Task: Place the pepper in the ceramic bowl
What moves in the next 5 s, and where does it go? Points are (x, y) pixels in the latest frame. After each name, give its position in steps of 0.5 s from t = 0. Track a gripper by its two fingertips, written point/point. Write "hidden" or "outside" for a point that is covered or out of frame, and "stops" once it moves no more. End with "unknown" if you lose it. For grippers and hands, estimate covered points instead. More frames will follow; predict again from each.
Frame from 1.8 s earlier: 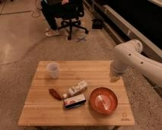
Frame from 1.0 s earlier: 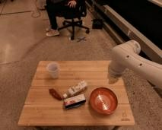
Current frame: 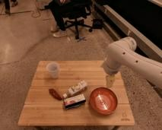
robot's right gripper: (104, 85)/(97, 68) (93, 86)/(83, 69) (87, 88)/(76, 71) (81, 90)/(69, 74) (79, 88)/(70, 77) (76, 90)/(69, 81) (73, 92)/(66, 84) (73, 90)/(66, 82) (73, 91)/(65, 84) (64, 92)/(57, 85) (62, 94)/(55, 87)

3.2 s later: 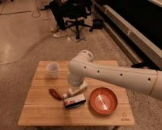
robot's right gripper: (73, 92)/(66, 84) (72, 92)/(66, 84) (67, 92)/(60, 85) (65, 93)/(58, 86) (62, 95)/(55, 87) (58, 95)/(51, 89) (57, 95)/(50, 89) (56, 96)/(49, 89) (54, 96)/(47, 89) stops

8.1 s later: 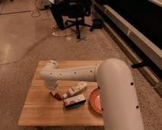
dark red pepper: (55, 94) (55, 94) (55, 94) (55, 94) (55, 95) (55, 98) (54, 100) (54, 99) (53, 97) (53, 98) (53, 96)
robot's right gripper: (54, 95)/(46, 91) (56, 95)/(42, 88) (57, 94)/(41, 90) (58, 93)/(41, 92) (57, 94)/(46, 94) (54, 95)/(52, 95) (56, 94)/(50, 94) (55, 94)/(49, 94) stops

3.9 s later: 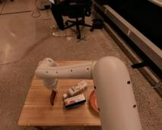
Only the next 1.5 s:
robot's right gripper: (55, 92)/(49, 92) (56, 95)/(49, 94) (55, 93)/(49, 93) (54, 89)/(48, 89)

